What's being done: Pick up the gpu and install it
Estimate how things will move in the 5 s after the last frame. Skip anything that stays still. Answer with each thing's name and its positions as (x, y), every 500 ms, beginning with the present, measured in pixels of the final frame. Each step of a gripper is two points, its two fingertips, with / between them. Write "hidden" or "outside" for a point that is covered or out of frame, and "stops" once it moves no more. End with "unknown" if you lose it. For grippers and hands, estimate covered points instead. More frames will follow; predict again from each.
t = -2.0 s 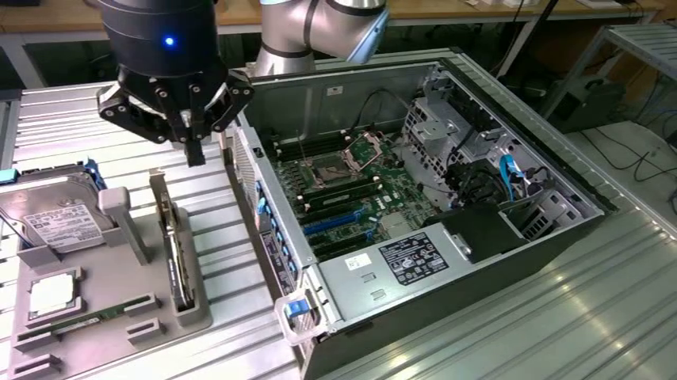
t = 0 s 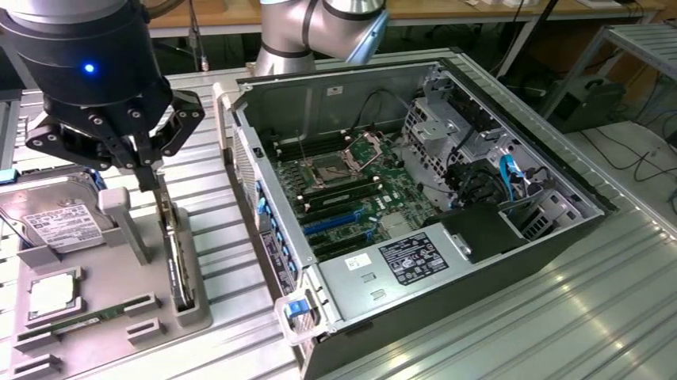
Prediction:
gripper: (149, 187)/(148, 187) (146, 190)/(145, 190) (146, 190)/(145, 190) (146, 190)/(145, 190) (153, 189)/(138, 192) (166, 184)/(123, 195) (169, 183)/(119, 195) (169, 183)/(120, 196) (169, 182)/(121, 194) (169, 183)/(122, 195) (170, 186)/(123, 198)

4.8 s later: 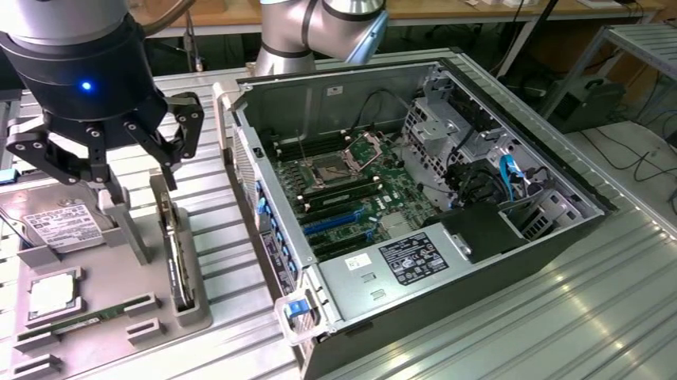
gripper: (170, 185)/(123, 197) (171, 188)/(124, 200) (172, 192)/(126, 204) (173, 195)/(128, 207) (174, 198)/(129, 210) (175, 201)/(131, 213) (176, 204)/(132, 216) (177, 206)/(134, 218) (178, 209)/(135, 221) stops

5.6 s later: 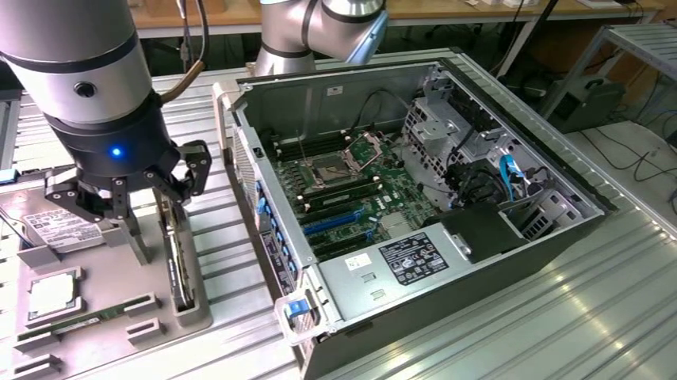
gripper: (180, 217)/(139, 229) (181, 219)/(140, 231) (182, 221)/(141, 233) (182, 223)/(142, 235) (183, 226)/(143, 238) (185, 231)/(145, 243) (186, 235)/(146, 247) (187, 238)/(147, 250) (187, 240)/(148, 252) (188, 243)/(150, 255) (190, 246)/(152, 258)

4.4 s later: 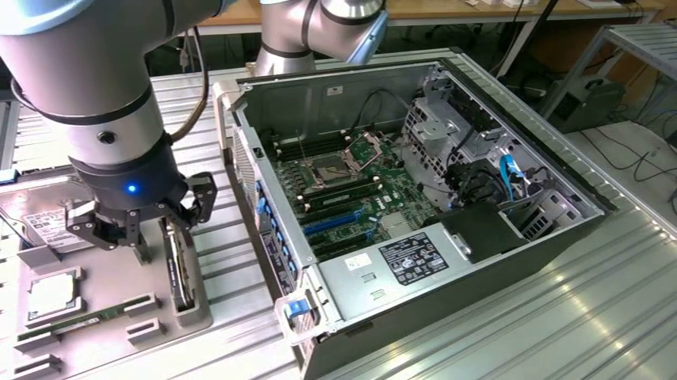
gripper: (188, 242)/(150, 255) (189, 246)/(151, 258) (191, 249)/(153, 261) (192, 252)/(155, 264) stops

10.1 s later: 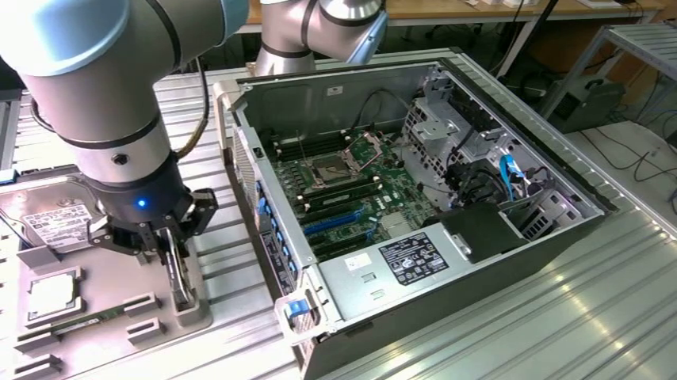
graphics card: (171, 244) (169, 240) (166, 236) (165, 233) (163, 230) (162, 227) (162, 225) (160, 223) (159, 221) stops
gripper: (182, 254)/(167, 259) (179, 248)/(164, 253) (177, 243)/(161, 248) (176, 240)/(160, 245) (175, 237)/(159, 242) (174, 235)/(158, 240) (174, 234)/(157, 239) (173, 232)/(156, 237) (172, 229)/(155, 234) (171, 226)/(154, 231) (170, 223)/(152, 228)

